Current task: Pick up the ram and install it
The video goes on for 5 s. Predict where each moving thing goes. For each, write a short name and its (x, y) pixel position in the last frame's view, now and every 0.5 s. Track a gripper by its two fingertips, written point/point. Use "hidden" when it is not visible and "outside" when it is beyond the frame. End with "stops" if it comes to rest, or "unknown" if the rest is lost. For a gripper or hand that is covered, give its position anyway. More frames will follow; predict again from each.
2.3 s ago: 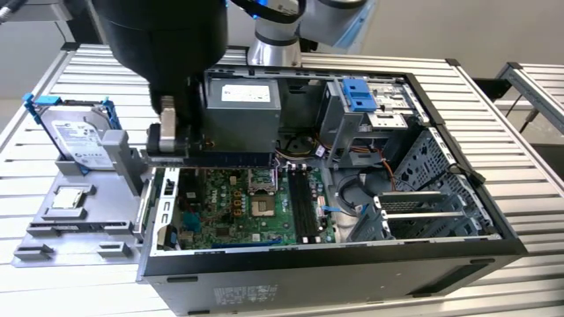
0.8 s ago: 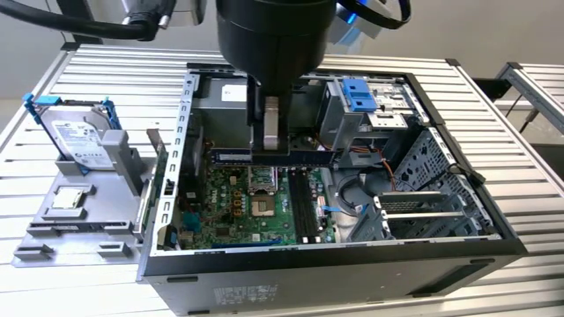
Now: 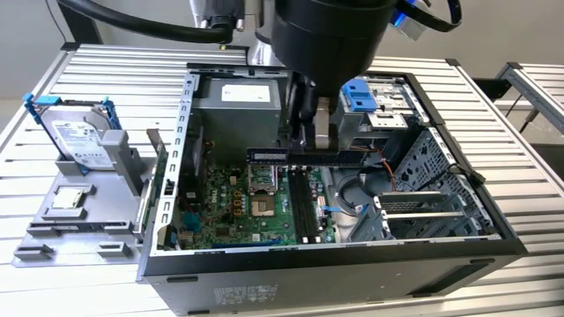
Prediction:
blue RAM stick: (306, 157) (327, 156) (343, 155) (356, 154) (356, 152) (354, 147) (348, 132) (344, 119) (339, 107) (338, 103) (337, 101)
black two-finger gripper: (310, 158)/(308, 153) (333, 157)/(330, 152) (349, 156)/(346, 151) (363, 156)/(360, 151) (363, 154)/(360, 149) (361, 149)/(358, 144) (353, 132)/(350, 128) (347, 119)/(344, 114) (341, 106)/(339, 101) (339, 102)/(338, 99) (338, 100)/(337, 97)

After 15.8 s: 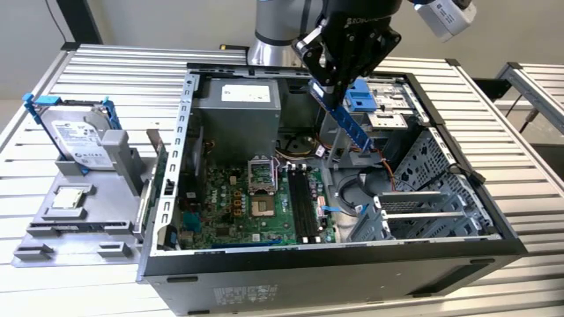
blue RAM stick: (340, 116) (338, 117) (337, 117) (335, 118) (333, 119) (333, 120) (332, 121) (332, 123) (333, 125) (334, 128) (334, 130)
black two-finger gripper: (330, 106)/(335, 104) (329, 106)/(334, 105) (328, 107)/(334, 105) (327, 107)/(333, 106) (327, 108)/(333, 107) (326, 109)/(333, 108) (326, 110)/(332, 110) (327, 112)/(333, 112) (328, 115)/(334, 115) (329, 118)/(336, 118) (331, 121)/(337, 121)

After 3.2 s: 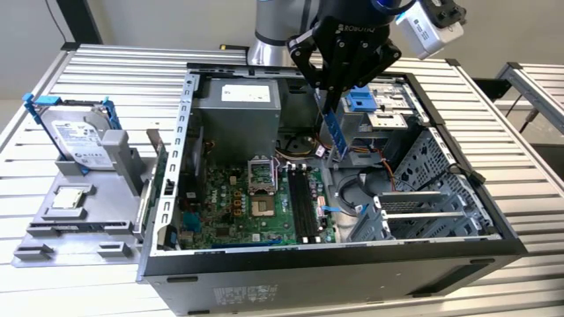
blue RAM stick: (331, 122) (332, 124) (333, 126) (334, 128) (335, 131) (333, 136) (331, 141) (329, 147) (326, 152) (324, 157) (323, 161)
black two-finger gripper: (326, 110)/(332, 110) (327, 113)/(333, 113) (329, 116)/(335, 116) (330, 120)/(336, 120) (331, 123)/(337, 123) (330, 128)/(336, 128) (328, 134)/(334, 134) (326, 140)/(332, 140) (323, 145)/(330, 146) (322, 150)/(328, 151) (320, 154)/(326, 154)

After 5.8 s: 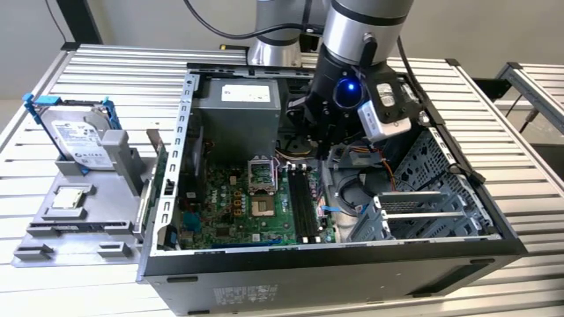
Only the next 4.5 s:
blue RAM stick: (320, 166) (318, 170) (317, 174) (316, 177) (315, 181) (314, 185) (313, 189) (313, 192) stops
black two-finger gripper: (318, 159)/(324, 160) (316, 163)/(323, 164) (315, 167)/(321, 168) (314, 170)/(320, 171) (313, 174)/(319, 175) (313, 178)/(318, 179) (312, 182)/(317, 183) (311, 185)/(316, 186) stops

